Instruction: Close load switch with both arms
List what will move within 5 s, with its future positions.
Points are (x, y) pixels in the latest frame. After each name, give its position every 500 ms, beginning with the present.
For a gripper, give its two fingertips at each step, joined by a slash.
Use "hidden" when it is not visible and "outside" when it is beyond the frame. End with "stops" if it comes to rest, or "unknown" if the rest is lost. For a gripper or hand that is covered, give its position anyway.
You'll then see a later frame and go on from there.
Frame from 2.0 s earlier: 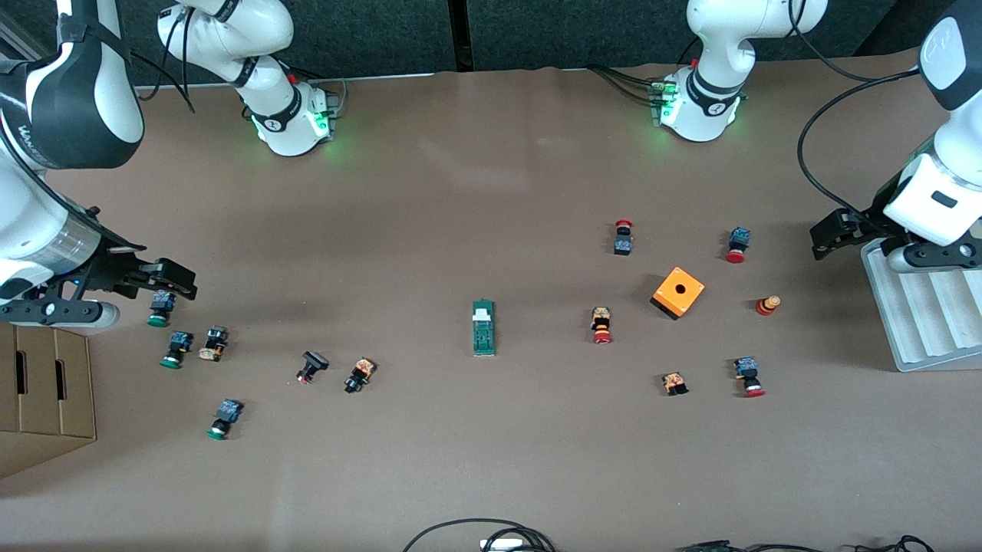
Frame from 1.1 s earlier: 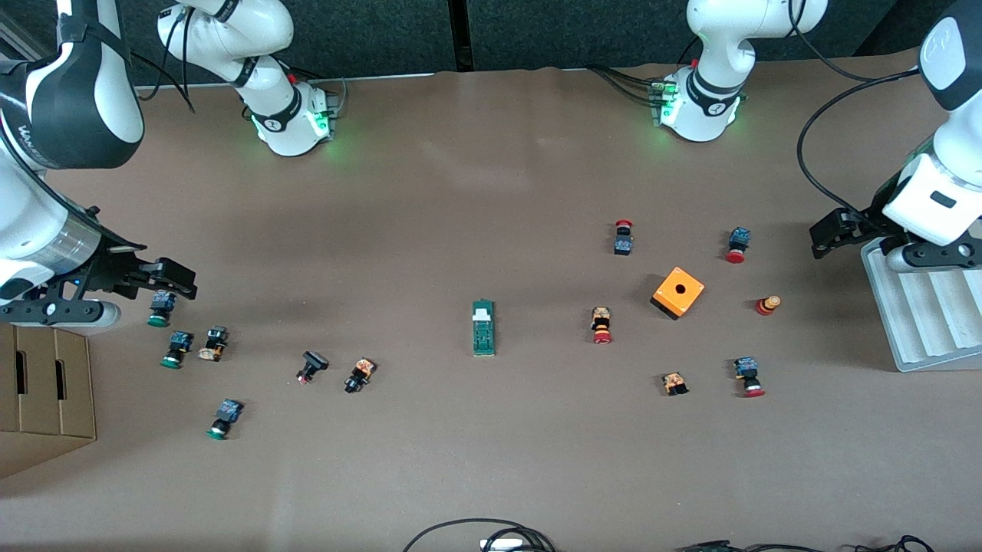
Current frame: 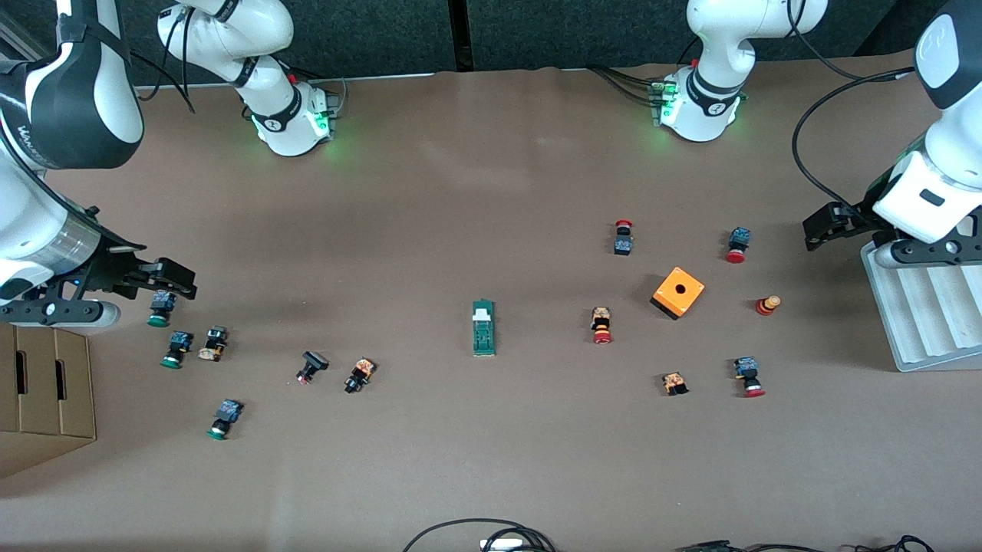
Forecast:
robot's left gripper: (811, 246)/(873, 243) (810, 246)/(872, 242) (803, 245)/(865, 242) (747, 240)/(808, 235) (655, 237)/(713, 229) (564, 267)/(616, 257) (511, 284)/(560, 273) (485, 298)/(532, 290) (465, 296)/(509, 291) (465, 302)/(506, 298) (461, 311)/(500, 308)

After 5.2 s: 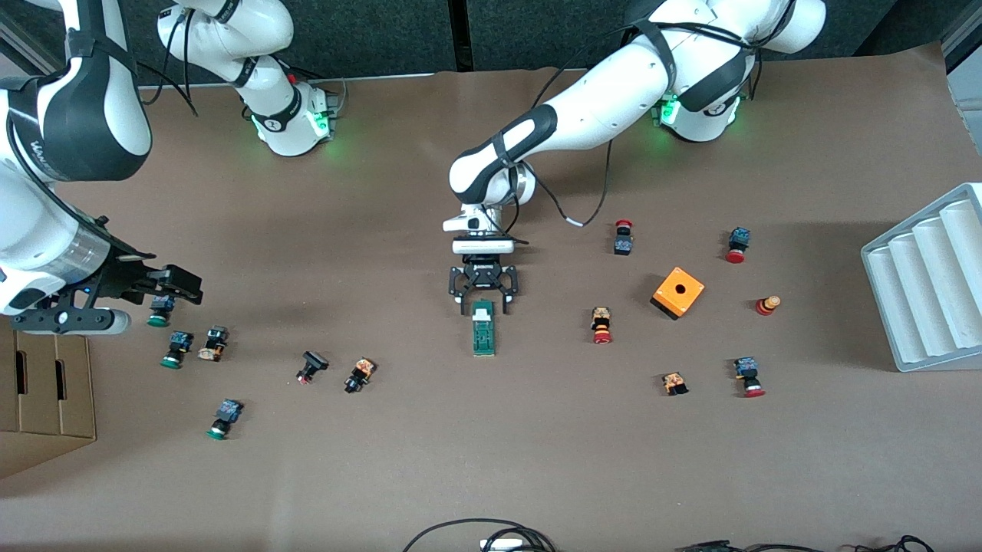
robot's right gripper: (144, 300)/(198, 299) (168, 302)/(221, 300) (252, 307)/(300, 314) (340, 312)/(379, 333) (419, 312)/(441, 347) (470, 314)/(483, 350) (480, 314)/(488, 346) (479, 315)/(486, 343) (478, 313)/(485, 338) (479, 305)/(485, 328) (481, 299)/(487, 321)

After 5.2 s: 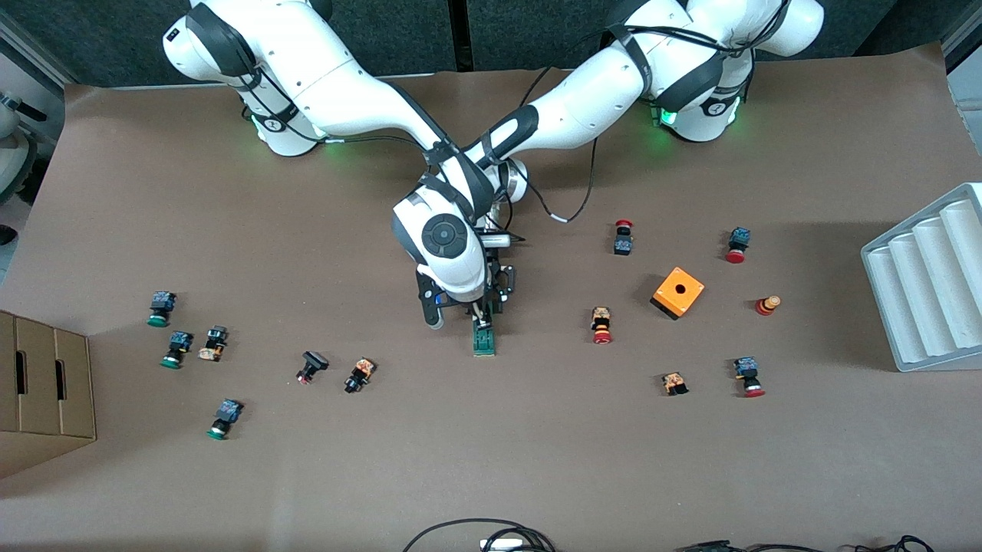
white load switch lever: (482, 314) (482, 314) (482, 314) (482, 315) (481, 319) (481, 323) (480, 328) (480, 335) (481, 343) stops
robot's right gripper: (481, 301)/(487, 321) (481, 306)/(486, 322) (480, 310)/(483, 321) (481, 311)/(482, 319) (481, 313)/(482, 318) (479, 320)/(480, 325) (477, 326)/(478, 331) (479, 333)/(480, 338) (478, 342)/(479, 348) stops

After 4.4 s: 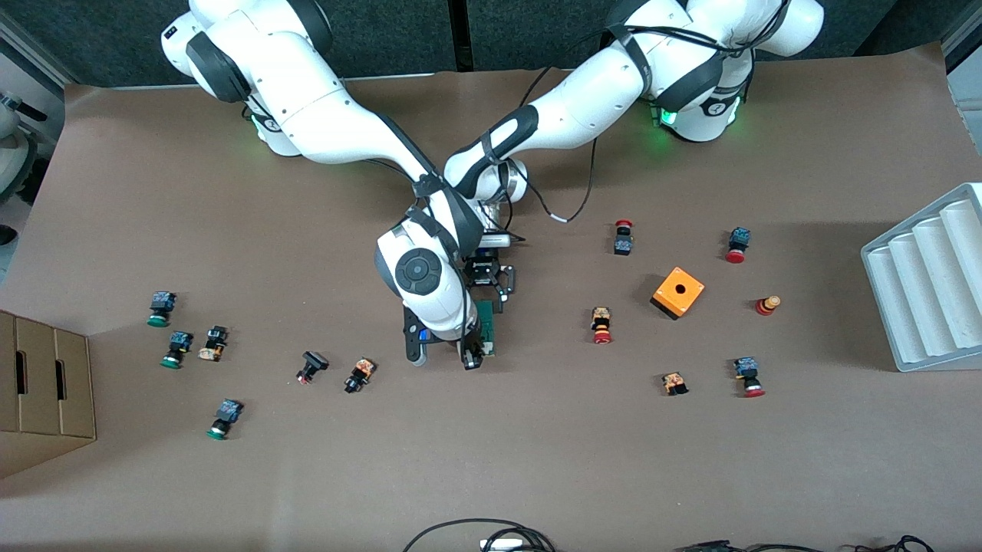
robot's left gripper: (468, 318)/(499, 316) (468, 318)/(499, 316) (468, 318)/(499, 316) (468, 318)/(499, 316) (468, 318)/(499, 316) (468, 318)/(499, 317) (466, 319)/(498, 317) (458, 311)/(493, 308) (458, 306)/(493, 302) (464, 293)/(500, 291) (473, 275)/(512, 279)
robot's right gripper: (478, 347)/(479, 353) (478, 348)/(479, 354) (478, 349)/(479, 355) (478, 348)/(480, 356) (446, 331)/(456, 368) (323, 301)/(356, 334) (186, 273)/(234, 282) (98, 262)/(151, 261) (97, 269)/(152, 267) stops

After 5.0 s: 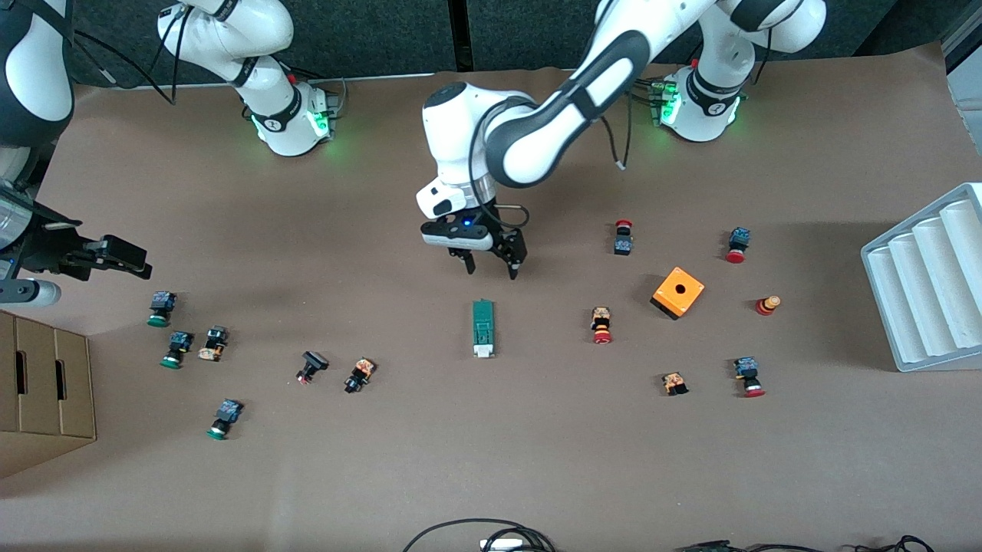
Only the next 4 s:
robot's left gripper: (474, 274)/(513, 279) (501, 262)/(544, 275) (543, 255)/(592, 273) (629, 270)/(687, 288) (702, 267)/(765, 281) (789, 260)/(852, 279) (803, 243)/(867, 259) (799, 228)/(862, 243) (792, 226)/(854, 242)

